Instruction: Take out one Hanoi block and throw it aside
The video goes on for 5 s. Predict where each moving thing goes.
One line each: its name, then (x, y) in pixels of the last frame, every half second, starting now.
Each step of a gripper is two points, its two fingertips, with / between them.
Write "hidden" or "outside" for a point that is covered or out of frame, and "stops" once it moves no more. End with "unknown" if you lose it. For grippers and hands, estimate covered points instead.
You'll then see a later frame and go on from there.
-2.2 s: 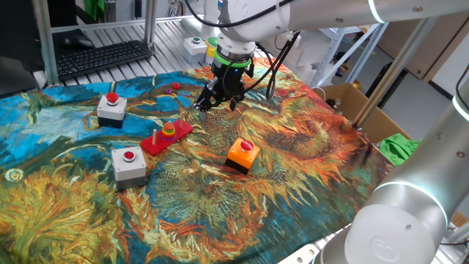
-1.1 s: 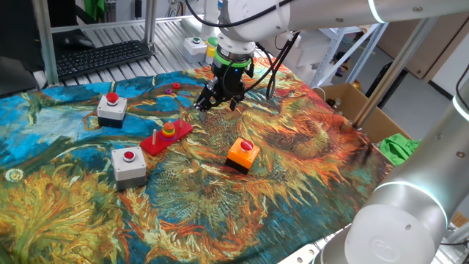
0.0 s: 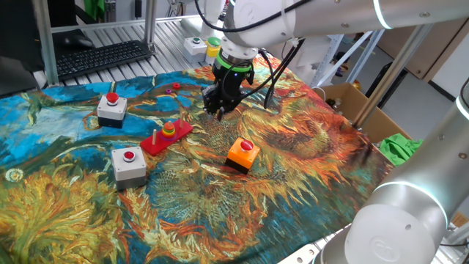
gripper: (208, 121)/(221, 120) (210, 124)/(210, 124) (207, 127)/(207, 127) (203, 130)/(203, 130) (197, 137)/(197, 137) (183, 133)/(183, 133) (173, 127)/(178, 127) (171, 121)/(178, 121) stops

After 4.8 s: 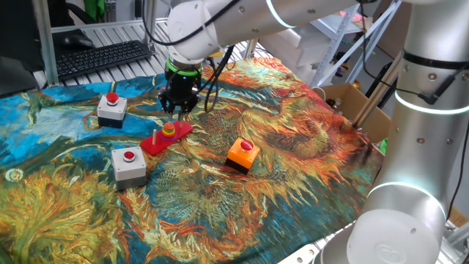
small orange Hanoi ring: (169, 126) (169, 126) (169, 126) (169, 126) (169, 126) (169, 126) (169, 126) (169, 126) (169, 126) (169, 122) (171, 116)
gripper: (172, 120)/(178, 121) (167, 120)/(179, 120) (162, 119)/(175, 120) (162, 121)/(175, 122) (162, 123)/(174, 124) (160, 124)/(178, 125) (163, 125)/(175, 126) (163, 126)/(175, 126) (165, 126)/(173, 126) (165, 123)/(173, 123) (166, 117)/(175, 117)

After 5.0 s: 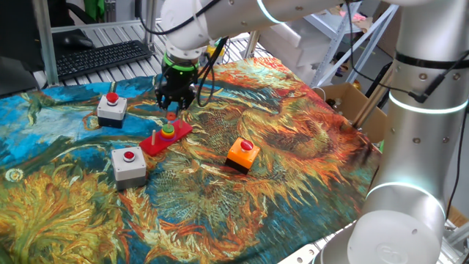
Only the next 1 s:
small orange Hanoi ring: (171, 116) (177, 114) (187, 117)
gripper: (166, 117)/(175, 117) (173, 115)/(182, 114) (183, 118)/(190, 117)

